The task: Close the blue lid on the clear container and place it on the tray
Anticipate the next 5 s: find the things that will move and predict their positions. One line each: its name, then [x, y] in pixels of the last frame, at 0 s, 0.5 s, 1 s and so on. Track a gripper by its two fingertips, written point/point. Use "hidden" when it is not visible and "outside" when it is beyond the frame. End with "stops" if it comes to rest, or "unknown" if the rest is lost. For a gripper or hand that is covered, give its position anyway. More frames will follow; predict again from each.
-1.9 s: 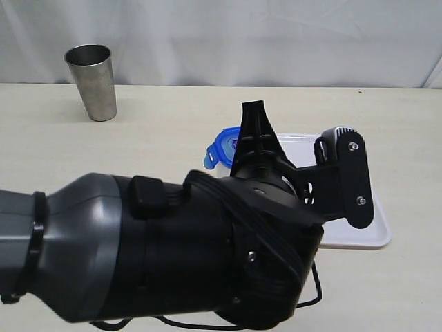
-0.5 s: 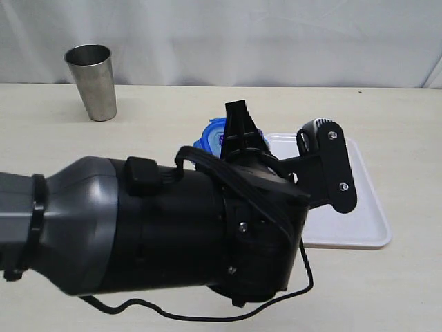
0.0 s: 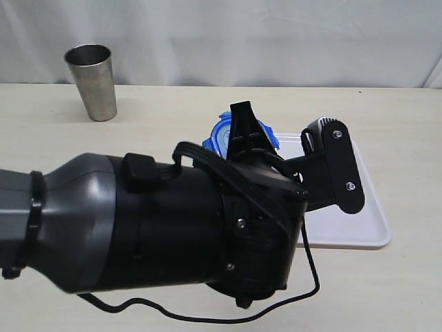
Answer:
blue lid: [241, 137] [240, 137] [241, 145] [242, 149] stops
robot's left gripper: [265, 177]/[265, 180] [262, 177]/[263, 180] [263, 167]/[263, 170] [265, 178]/[265, 181] [265, 178]/[265, 181] [265, 178]/[266, 181] [262, 167]/[268, 192] [256, 164]/[268, 211] [250, 178]/[265, 230] [234, 187]/[234, 187] [221, 180]/[221, 180]

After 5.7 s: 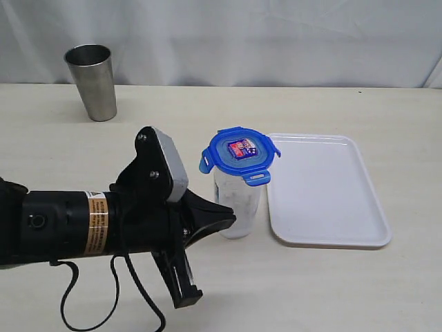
robot's left gripper: [235, 218]/[235, 218] [212, 190]/[212, 190] [221, 186]/[221, 186] [217, 199]/[217, 199] [219, 202]/[219, 202] [218, 202]/[218, 202] [218, 201]/[218, 201] [217, 195]/[217, 195] stops
robot's right gripper: outside outside outside outside [356, 91]/[359, 91] [286, 121]/[287, 120] [286, 143]/[287, 141] [283, 130]/[284, 129] [275, 128]/[275, 127] [270, 141]/[271, 139] [272, 146]/[272, 144]

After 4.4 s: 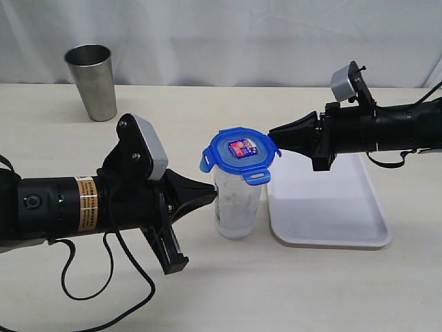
robot's left gripper: [216, 194]/[216, 194] [216, 193]/[216, 193] [214, 190]/[214, 190] [212, 187]/[212, 187] [211, 186]/[211, 186] [211, 184]/[211, 184] [208, 182]/[208, 182] [208, 196]/[208, 196] [216, 195]/[216, 195] [211, 182]/[211, 182] [209, 181]/[209, 181]
robot's right gripper: [270, 140]/[271, 139] [271, 147]/[271, 145] [273, 147]/[273, 146] [273, 153]/[273, 152] [273, 155]/[273, 153] [274, 160]/[274, 158] [276, 162]/[276, 161] [284, 137]/[285, 136] [274, 141]/[275, 139] [274, 147]/[275, 145] [274, 150]/[275, 148]

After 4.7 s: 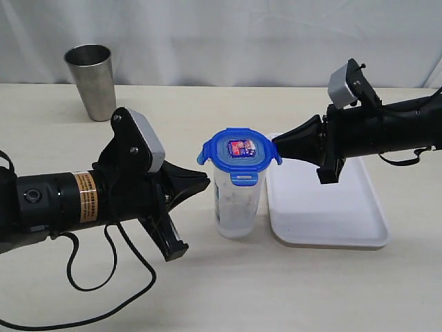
robot's left gripper: [209, 181]/[209, 181] [204, 182]/[204, 182] [173, 120]/[173, 120] [204, 135]/[204, 135] [209, 147]/[209, 147] [209, 147]/[209, 147] [208, 147]/[208, 147] [207, 149]/[207, 149] [206, 152]/[206, 152] [206, 151]/[206, 151] [205, 148]/[205, 148]
robot's right gripper: [275, 149]/[275, 148] [277, 148]/[278, 146] [302, 132]/[303, 130] [301, 132]/[302, 131] [301, 132]/[302, 131] [293, 134]/[294, 133] [275, 145]/[276, 144] [277, 145]/[278, 144] [277, 145]/[278, 143] [276, 142]/[277, 140] [276, 142]/[277, 140]

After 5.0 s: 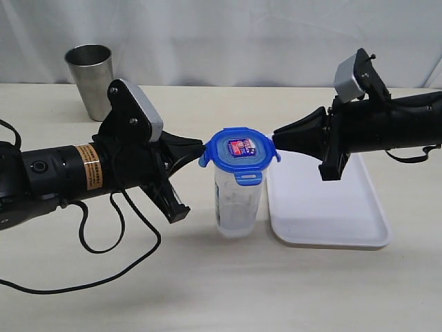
robot's left gripper: [205, 148]/[205, 148] [205, 148]/[205, 148] [207, 146]/[207, 146] [208, 144]/[208, 144] [199, 142]/[199, 142] [157, 162]/[157, 162] [171, 182]/[173, 187] [205, 168]/[220, 213] [236, 167]/[248, 217] [240, 178]/[252, 227] [250, 168]/[264, 218]
robot's right gripper: [276, 142]/[277, 140] [275, 142]/[276, 141] [241, 135]/[242, 133] [240, 145]/[241, 143] stops

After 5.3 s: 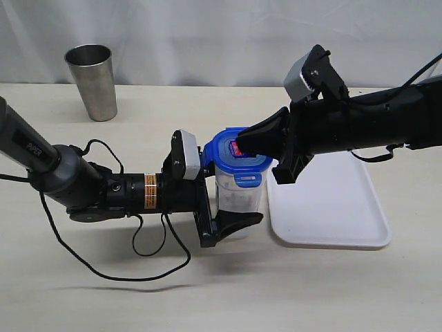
blue lid: [242, 152] [242, 152] [240, 151] [222, 147] [203, 143] [192, 140] [185, 137] [182, 136] [189, 139] stops
clear plastic container: [238, 193] [238, 193] [238, 192] [222, 185] [206, 179] [196, 176] [191, 173] [188, 172] [194, 174] stops
robot's left gripper: [250, 168]/[264, 217] [250, 170]/[266, 214] [249, 176]/[262, 208] [210, 160]/[218, 193] [210, 161]/[218, 194] [211, 161]/[218, 194] [208, 159]/[216, 192] [206, 158]/[214, 191] [210, 160]/[218, 194] stops
robot's right gripper: [240, 147]/[241, 145] [240, 147]/[241, 145] [240, 147]/[241, 146] [271, 102]/[291, 103] [212, 116]/[232, 117] [210, 135]/[231, 137] [201, 139]/[217, 142] [195, 147]/[211, 152] [200, 141]/[225, 139] [190, 116]/[205, 95] [198, 158]/[201, 129]

